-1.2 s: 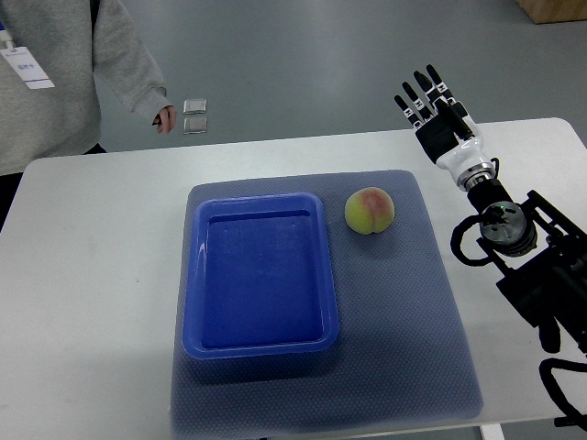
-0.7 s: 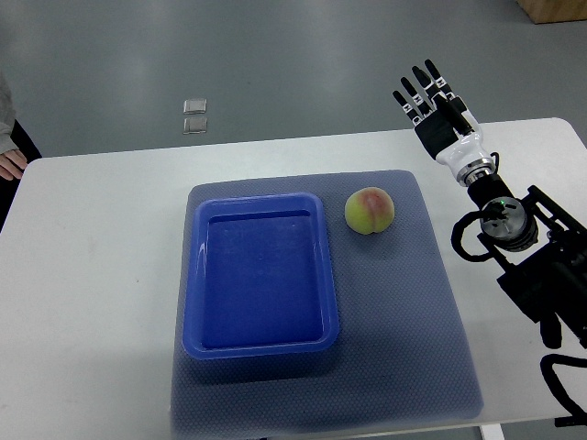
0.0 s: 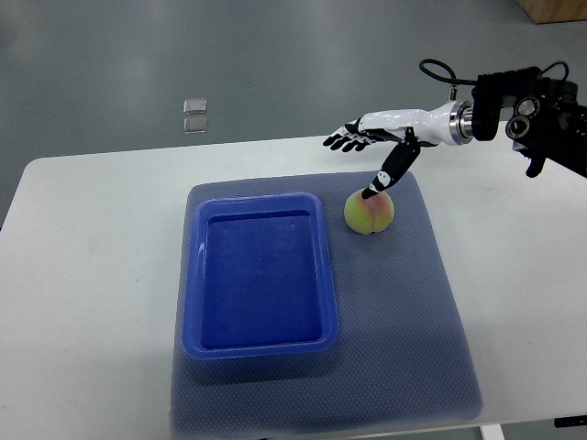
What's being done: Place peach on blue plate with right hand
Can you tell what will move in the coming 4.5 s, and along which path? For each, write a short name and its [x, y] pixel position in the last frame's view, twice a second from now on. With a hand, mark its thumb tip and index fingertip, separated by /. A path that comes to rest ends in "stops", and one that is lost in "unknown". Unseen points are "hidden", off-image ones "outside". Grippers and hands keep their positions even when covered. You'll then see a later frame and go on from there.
yellow-red peach: [370, 211] [370, 211] [370, 212] [379, 177] [329, 169] [263, 170] [260, 213] [256, 255] [256, 264] [255, 264]
black and white robot hand: [364, 195]/[326, 143] [382, 221]/[342, 173] [372, 237]/[339, 195] [379, 204]/[352, 170] [333, 198]/[300, 166] [271, 203]/[231, 171] [262, 235]/[217, 196] [254, 267]/[203, 221] [293, 150]/[268, 95] [408, 89]/[390, 42]

